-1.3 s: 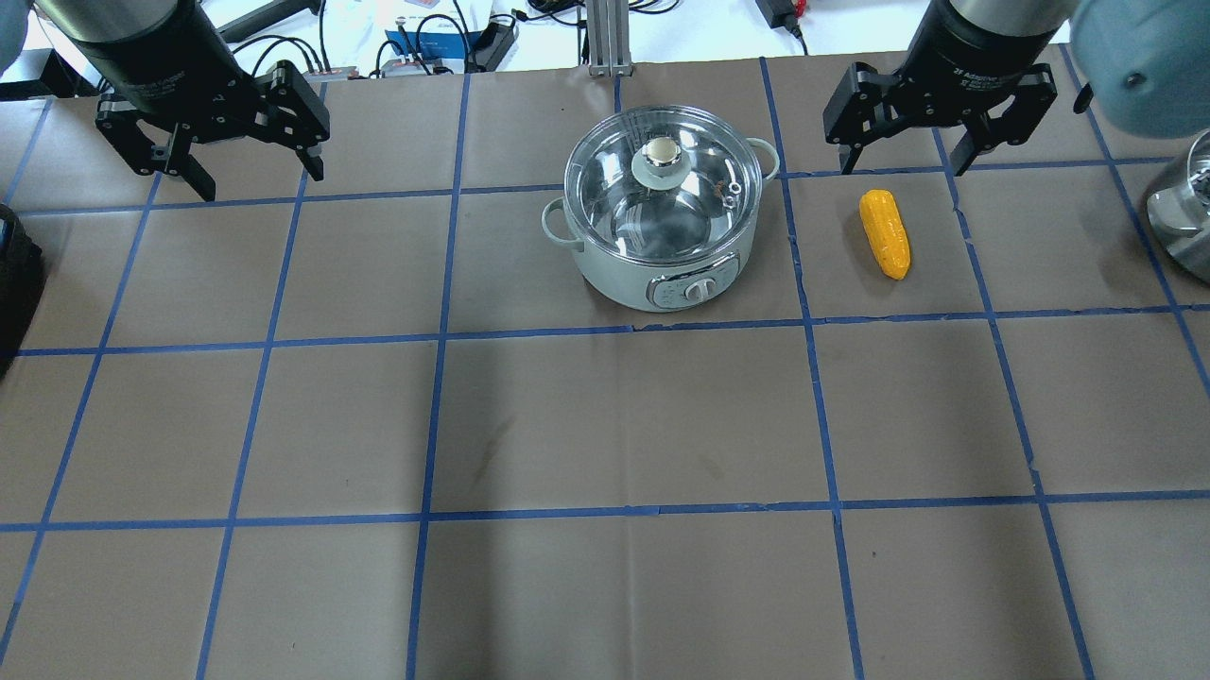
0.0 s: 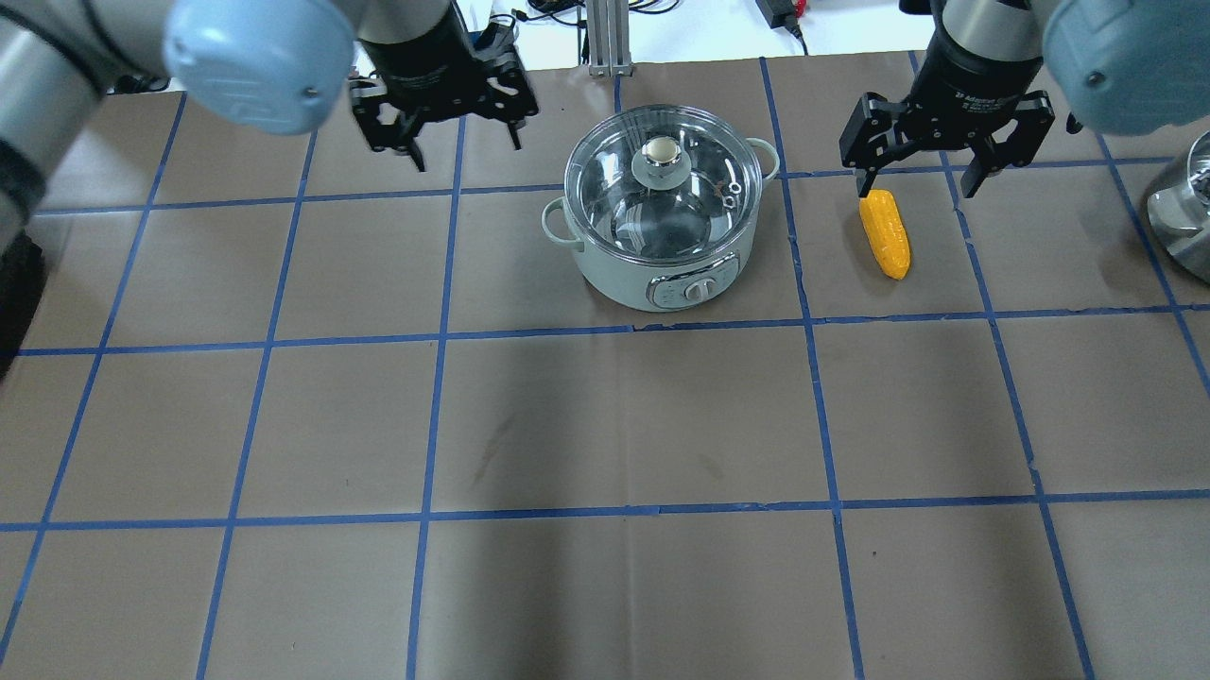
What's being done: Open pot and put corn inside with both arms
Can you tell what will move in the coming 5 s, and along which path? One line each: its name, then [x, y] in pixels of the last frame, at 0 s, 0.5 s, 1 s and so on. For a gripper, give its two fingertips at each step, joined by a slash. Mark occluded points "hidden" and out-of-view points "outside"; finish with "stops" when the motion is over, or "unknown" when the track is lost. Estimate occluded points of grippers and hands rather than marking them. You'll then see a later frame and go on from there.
glass pot lid: [662, 183] [662, 183] [662, 183] [662, 183] [663, 184] [665, 179] [654, 150] [531, 137] [385, 164] [381, 201] [377, 238]
yellow corn cob: [885, 232] [885, 232] [885, 233] [888, 233] [899, 216] [918, 185] [903, 183] [786, 180] [671, 185] [667, 195] [664, 205]
robot's left gripper: [453, 162]/[538, 142] [581, 148]/[655, 121] [608, 150]/[676, 121] [610, 153]/[678, 123] [625, 162]/[690, 135] [644, 159]/[680, 144] [627, 121]/[667, 104] [433, 104]/[472, 93] [326, 178]/[359, 170] [343, 231]/[374, 224] [314, 214]/[378, 200]
robot's right gripper: [865, 194]/[959, 195] [869, 200]/[943, 196] [863, 219]/[923, 215] [869, 224]/[898, 222] [875, 208]/[902, 207] [898, 167]/[929, 167] [870, 166]/[902, 168] [712, 161]/[743, 164] [640, 181]/[668, 182] [648, 201]/[675, 201] [639, 181]/[695, 181]

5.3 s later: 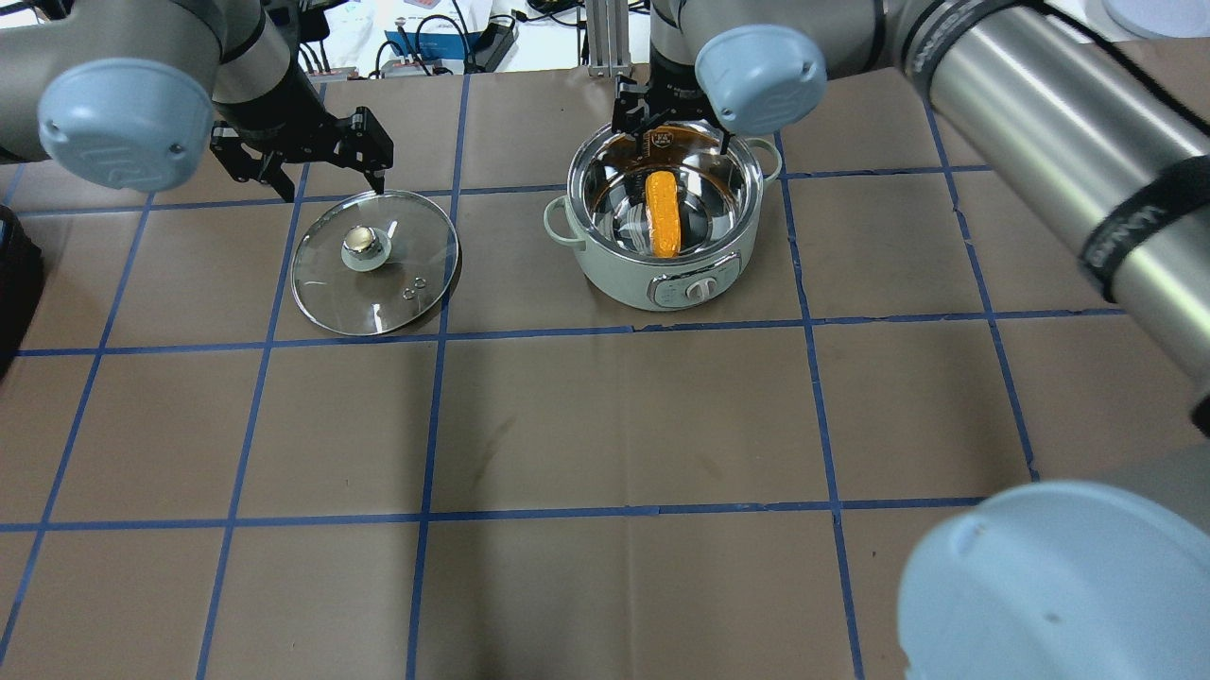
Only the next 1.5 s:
robot's left gripper: [295, 194]/[378, 187] [297, 198]/[391, 193] [306, 211]/[400, 207] [298, 209]/[393, 203]
robot's right gripper: [648, 147]/[724, 147] [767, 140]/[871, 139] [830, 199]/[938, 195] [822, 181]/[930, 175]

